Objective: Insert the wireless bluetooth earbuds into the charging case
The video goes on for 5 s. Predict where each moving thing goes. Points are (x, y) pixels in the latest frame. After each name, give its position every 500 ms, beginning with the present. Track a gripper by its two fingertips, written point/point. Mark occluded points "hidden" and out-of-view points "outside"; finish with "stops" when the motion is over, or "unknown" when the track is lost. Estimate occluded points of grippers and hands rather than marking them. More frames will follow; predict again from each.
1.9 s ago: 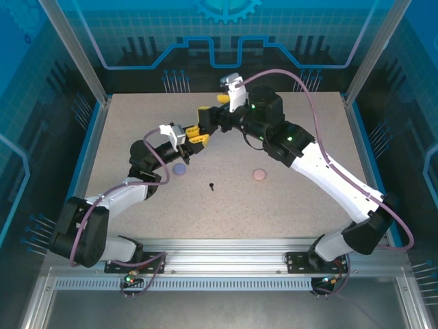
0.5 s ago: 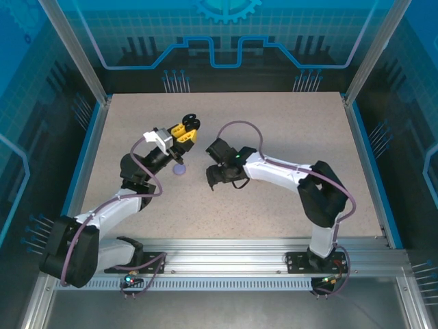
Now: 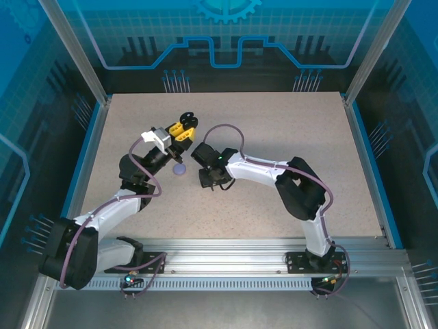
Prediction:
black charging case: (189, 121) (188, 120) (187, 119) (187, 119) (187, 119) (188, 120) (190, 120) (198, 122) (205, 126) stops
robot's left gripper: (189, 124)/(192, 128) (188, 124)/(191, 127) (187, 123)/(190, 127) (187, 123)/(190, 127) (187, 123)/(190, 127) (187, 123)/(191, 127) (189, 123)/(193, 127) (198, 126)/(201, 129) (205, 130)/(208, 134) stops
robot's right gripper: (206, 182)/(216, 179) (207, 186)/(215, 183) (208, 185)/(214, 183) (208, 185)/(214, 183) (208, 185)/(212, 184) (213, 180)/(216, 180) (223, 146)/(227, 146) (227, 118)/(231, 117) (211, 110)/(215, 109) (205, 114)/(209, 113) (205, 118)/(209, 116)

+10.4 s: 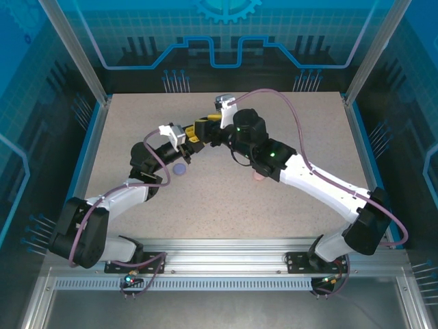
black charging case: hidden (207, 128) (210, 128) (213, 130) (215, 132) (216, 145) (217, 165) hidden hidden (221, 174) (221, 174)
robot's left gripper: (205, 130)/(208, 134) (207, 131)/(209, 135) (209, 131)/(211, 136) (213, 132)/(215, 136) (215, 134)/(217, 139) (216, 146)/(218, 149) (217, 168)/(219, 169) (216, 173)/(220, 174) (205, 161)/(221, 165) (172, 134)/(195, 143) (145, 155)/(170, 159)
robot's right gripper: (197, 122)/(209, 117) (201, 111)/(219, 107) (214, 90)/(224, 90) (210, 112)/(212, 112) (217, 125)/(219, 125) (242, 135)/(253, 136) (249, 153)/(262, 154) (251, 150)/(267, 151) (260, 147)/(286, 149) (291, 143)/(319, 145) (289, 163)/(314, 162)

